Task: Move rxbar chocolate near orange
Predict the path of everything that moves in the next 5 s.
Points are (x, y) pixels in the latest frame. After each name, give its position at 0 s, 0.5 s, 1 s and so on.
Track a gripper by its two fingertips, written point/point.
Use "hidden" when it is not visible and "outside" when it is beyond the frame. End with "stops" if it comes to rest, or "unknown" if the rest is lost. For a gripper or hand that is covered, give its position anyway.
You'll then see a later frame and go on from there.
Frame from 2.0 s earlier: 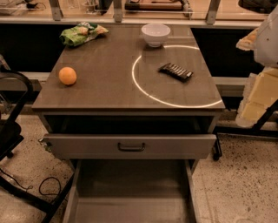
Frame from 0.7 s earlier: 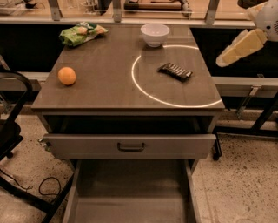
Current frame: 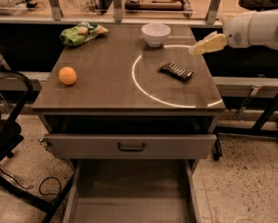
robot gripper with yellow fingers: (191, 51)/(223, 17) (182, 61)/(210, 30) (173, 68)/(198, 37) (166, 74)/(187, 43) (162, 81)/(180, 51) (161, 80)/(173, 57) (160, 77)/(166, 64) (160, 77)/(165, 65) stops

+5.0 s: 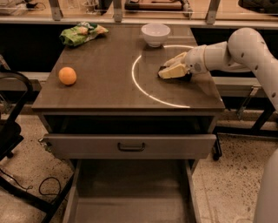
robot gripper with yellow fingers: (160, 74)/(165, 64) (160, 74)/(165, 64) (160, 74)/(165, 64) (160, 74)/(165, 64) (160, 74)/(165, 64) (160, 74)/(165, 64) (160, 74)/(165, 64) (160, 74)/(165, 64) (161, 77)/(172, 57) (161, 80)/(180, 50) (164, 81)/(182, 49)

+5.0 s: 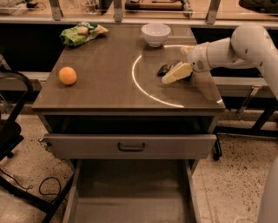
black rxbar chocolate bar: (175, 72) (175, 72) (175, 72) (175, 72) (175, 72) (176, 71) (177, 69) (178, 65) (181, 54) (177, 38) (163, 35)
robot gripper with yellow fingers: (164, 81)/(182, 49) (171, 78)/(189, 49) (172, 79)/(190, 52) (174, 84)/(192, 58) (175, 79)/(188, 61) (176, 74)/(182, 63) (176, 72)/(181, 64) (177, 68)/(182, 59) (180, 57)/(186, 46) (176, 41)/(182, 29) (163, 39)/(170, 27)

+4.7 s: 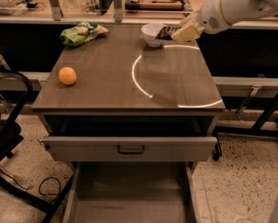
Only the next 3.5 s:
black rxbar chocolate bar: (174, 34) (158, 36) (142, 41) (125, 48) (105, 59) (97, 61) (96, 63) (96, 64)
robot gripper with yellow fingers: (173, 37)/(180, 25) (158, 39)/(165, 27) (142, 43)/(149, 33) (125, 50)/(132, 41) (103, 61)/(109, 52) (97, 64)/(103, 54) (96, 64)/(102, 55) (95, 65)/(101, 56)

